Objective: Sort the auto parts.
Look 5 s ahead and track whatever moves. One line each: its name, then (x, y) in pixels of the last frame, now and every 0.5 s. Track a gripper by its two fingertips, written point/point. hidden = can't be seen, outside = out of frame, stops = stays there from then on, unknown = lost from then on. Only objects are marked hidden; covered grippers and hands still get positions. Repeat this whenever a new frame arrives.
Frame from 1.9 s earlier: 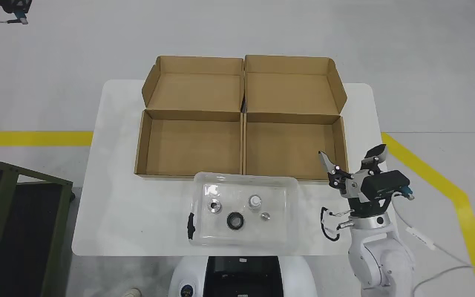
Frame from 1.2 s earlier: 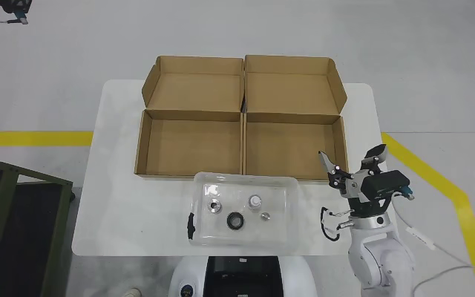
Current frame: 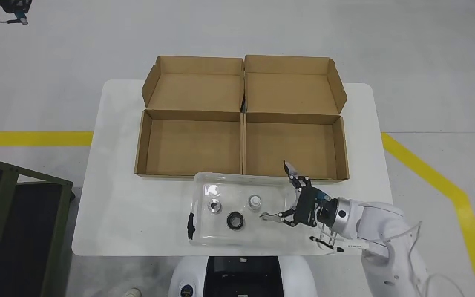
small white bottle: (255, 202) (255, 202) (255, 202) (255, 202) (255, 201) (255, 200) (261, 185) (271, 162) (281, 138) (276, 142) (270, 150)
robot's right gripper: (261, 219)/(279, 165) (253, 229)/(268, 172) (250, 230)/(259, 177) (249, 223)/(255, 186) (250, 215)/(253, 190) (250, 208)/(251, 194) (244, 200)/(247, 183) (254, 157)/(261, 143) (277, 136)/(284, 123) (268, 148)/(276, 136) (264, 154)/(273, 144)

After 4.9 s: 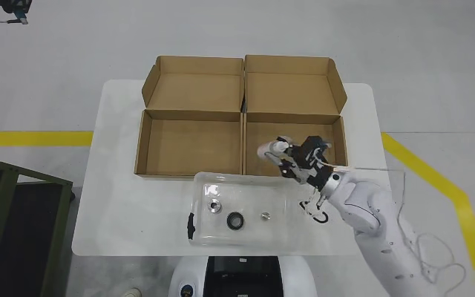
robot's right gripper: (266, 153)/(275, 142) (256, 153)/(265, 143) (255, 153)/(264, 143) (249, 160)/(275, 130) (251, 188)/(277, 141) (251, 233)/(267, 177) (258, 238)/(269, 190) (261, 230)/(268, 198) (266, 225)/(270, 200) (265, 225)/(268, 202) (264, 223)/(266, 208)

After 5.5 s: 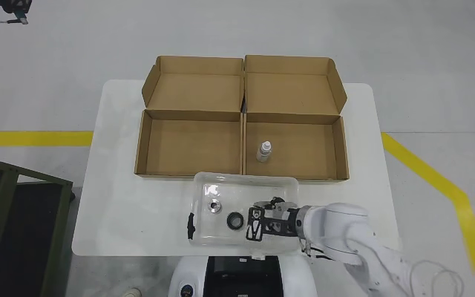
small metal plug with yellowish end: hidden (237, 201) (243, 171) (263, 148) (272, 148) hidden hidden hidden hidden (282, 154) (282, 154)
robot's right gripper: (257, 214)/(257, 208) (235, 205)/(237, 198) (237, 175)/(240, 169) (256, 151)/(260, 145) (266, 151)/(270, 145) (281, 157)/(285, 152) (282, 153)/(285, 149) (281, 155)/(284, 151) (275, 161)/(284, 146) (275, 161)/(289, 139) (257, 197)/(270, 161)

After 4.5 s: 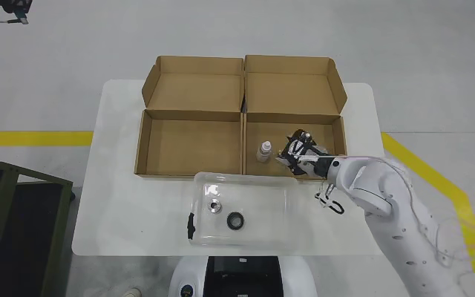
dark hollow metal cylinder: (235, 221) (235, 221) (235, 221) (235, 221) (235, 221) (234, 218) (233, 206) (233, 190) (232, 174) (243, 159) (257, 145)
robot's right gripper: (275, 161)/(289, 139) (257, 197)/(270, 161) (239, 225)/(246, 186) (234, 235)/(237, 196) (236, 241)/(238, 196) (233, 231)/(234, 204) (228, 222)/(231, 200) (221, 209)/(227, 185) (224, 187)/(230, 166) (242, 163)/(247, 143) (260, 149)/(263, 130)

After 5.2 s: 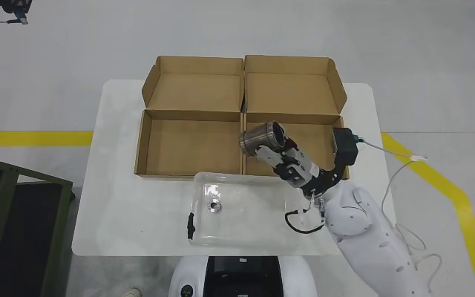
dark hollow metal cylinder: (262, 139) (237, 147) (218, 150) (216, 149) (216, 151) (214, 154) (214, 154) hidden hidden hidden (222, 159)
robot's right gripper: (259, 148)/(262, 129) (228, 154)/(239, 136) (208, 159)/(219, 140) (208, 157)/(218, 139) (210, 159)/(220, 142) (210, 164)/(218, 148) (209, 165)/(219, 146) (197, 167)/(215, 130) (191, 195)/(204, 150) (208, 229)/(213, 175) (212, 230)/(216, 185)

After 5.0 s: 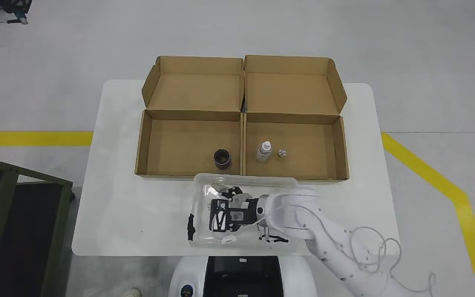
silver metal cylinder: hidden hidden hidden (212, 203) (207, 187) (218, 159) (243, 138) (232, 143) (208, 151) (193, 156) hidden
robot's right gripper: (212, 230)/(216, 185) (214, 228)/(216, 186) (212, 216)/(213, 195) (209, 211)/(210, 198) (200, 201)/(203, 186) (206, 168)/(212, 152) (239, 140)/(246, 127) (224, 148)/(231, 135) (193, 164)/(198, 151) (186, 161)/(190, 150) (185, 160)/(189, 149)

